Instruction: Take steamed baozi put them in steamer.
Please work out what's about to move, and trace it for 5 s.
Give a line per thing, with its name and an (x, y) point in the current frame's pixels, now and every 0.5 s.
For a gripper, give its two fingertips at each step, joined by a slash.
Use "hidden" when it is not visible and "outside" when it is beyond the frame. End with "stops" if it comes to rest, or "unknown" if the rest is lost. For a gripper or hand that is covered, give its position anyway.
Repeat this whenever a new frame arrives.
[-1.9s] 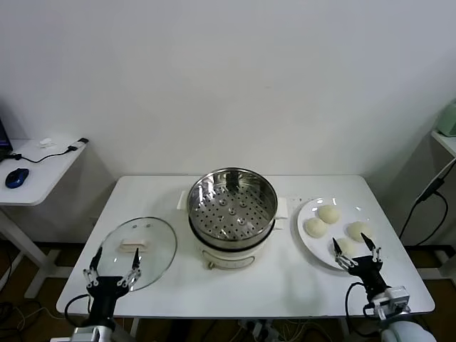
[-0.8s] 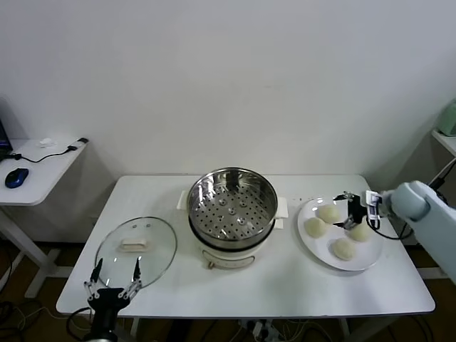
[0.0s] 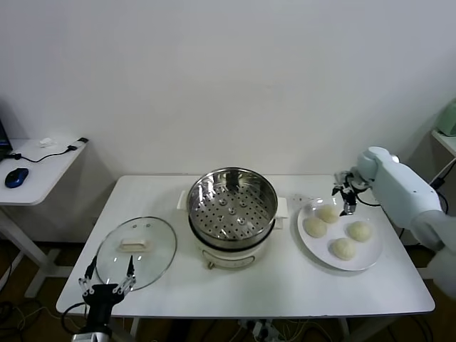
white baozi: (328, 214) (328, 213) (328, 212) (327, 212) (294, 178) (261, 145) (232, 175) (230, 192) stops
robot's left gripper: (95, 257)/(129, 256) (95, 259)/(130, 258) (96, 260)/(130, 260) (95, 264)/(130, 263) (92, 267)/(128, 266) (94, 266)/(130, 266) (94, 266)/(129, 266) (92, 264)/(128, 263) (93, 261)/(128, 260) stops
robot's right gripper: (334, 197)/(341, 218) (331, 204)/(338, 225) (331, 206)/(335, 222) (331, 202)/(335, 217) (312, 162)/(319, 175) (247, 141)/(263, 150) (224, 175)/(241, 176) (226, 188)/(242, 188) (223, 186)/(247, 187) (239, 158)/(263, 169) (303, 163)/(313, 185)

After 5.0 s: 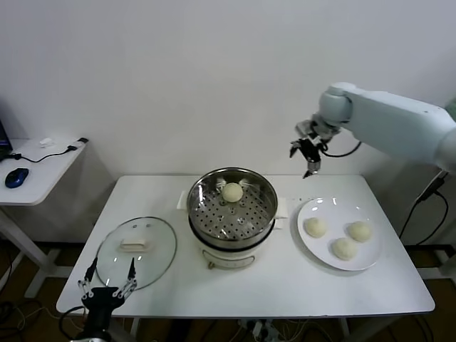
white baozi: (315, 227) (315, 227) (315, 227) (313, 227) (293, 207) (269, 182) (245, 167) (221, 191) (206, 207) (205, 210) (205, 212)
robot's left gripper: (95, 259)/(131, 258) (92, 262)/(128, 262) (93, 266)/(128, 266) (94, 266)/(129, 266) (94, 267)/(129, 267) (97, 266)/(133, 267) stops
robot's right gripper: (303, 163)/(313, 185) (323, 200)/(329, 221) (319, 215)/(324, 235) (316, 219)/(319, 235) (317, 213)/(319, 228) (294, 167)/(295, 182) (235, 162)/(235, 177) (212, 189)/(213, 205) (209, 200)/(210, 218) (216, 190)/(217, 213) (274, 179)/(278, 202)

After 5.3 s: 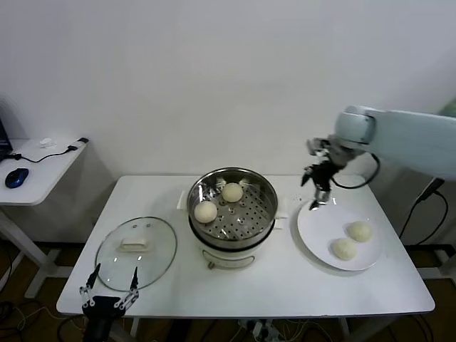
white baozi: (344, 249) (344, 249) (344, 249) (346, 247) (346, 245) (329, 208) (283, 184) (259, 192) (246, 209) (233, 226) (229, 230)
robot's left gripper: (99, 265)/(135, 267) (97, 268)/(133, 270) (95, 274)/(131, 276) (96, 274)/(132, 277) (98, 275)/(134, 277) stops
robot's right gripper: (313, 189)/(320, 213) (348, 223)/(357, 247) (345, 235)/(353, 259) (343, 239)/(350, 258) (345, 238)/(351, 254) (328, 200)/(338, 214) (270, 171)/(288, 178) (230, 208)/(249, 209) (221, 230)/(241, 230) (218, 227)/(246, 228) (235, 187)/(261, 197)

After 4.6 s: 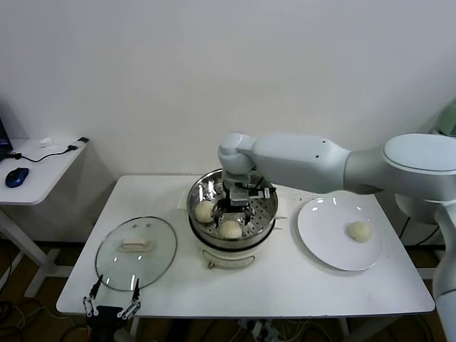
white baozi: (360, 231) (360, 231) (360, 231) (360, 231) (360, 231) (360, 231) (344, 216) (317, 192) (290, 168) (261, 177) (254, 199)
robot's right gripper: (218, 221)/(246, 222) (250, 175)/(272, 191) (323, 178)/(332, 201) (357, 210)/(364, 233) (363, 215)/(368, 238) (360, 220)/(364, 241) (362, 223)/(365, 239) (353, 207)/(354, 221) (303, 158)/(304, 172) (260, 171)/(262, 186) (258, 194)/(260, 209)

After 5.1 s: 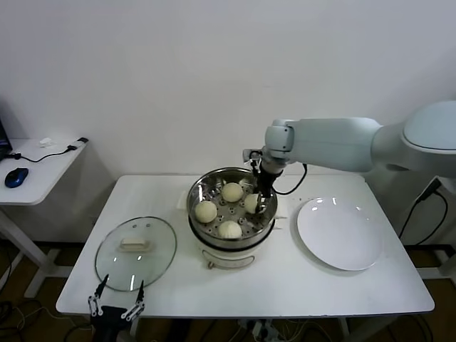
robot's left gripper: (107, 276)/(141, 281) (106, 275)/(140, 281) (109, 272)/(142, 278) (108, 264)/(142, 270) (108, 257)/(143, 263) (102, 248)/(135, 259) (117, 241)/(131, 260) (124, 234)/(128, 252) (127, 225)/(131, 242) (130, 223)/(133, 236) (130, 228)/(131, 231)
robot's right gripper: (257, 197)/(259, 212) (256, 199)/(259, 220) (257, 187)/(259, 209) (264, 159)/(261, 183) (276, 160)/(261, 180) (308, 176)/(286, 189) (355, 208)/(329, 213) (371, 223)/(344, 226) (372, 226)/(344, 229) (373, 229)/(346, 232) (374, 229)/(346, 233)

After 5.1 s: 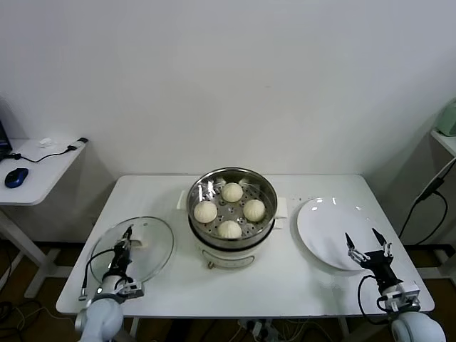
glass lid with white handle: (132, 252) (110, 239) (109, 211) (161, 192) (217, 192) (232, 199) (232, 202) stops
robot's left gripper: (129, 228)/(129, 230) (107, 215)/(108, 217) (101, 185)/(102, 187) (150, 164)/(151, 166) (207, 164)/(207, 166) (225, 171)/(225, 173) (228, 176)/(228, 178) (228, 178)/(228, 180) (224, 177)/(225, 189) (210, 177)/(217, 199) (129, 198)/(155, 213)
robot's right gripper: (374, 229)/(347, 233) (377, 225)/(349, 229) (375, 216)/(348, 221) (369, 208)/(343, 213) (374, 209)/(348, 213) (375, 210)/(348, 214) (375, 210)/(349, 215) (375, 211)/(349, 215) (376, 210)/(350, 214) (376, 209)/(350, 214) (372, 205)/(345, 210)

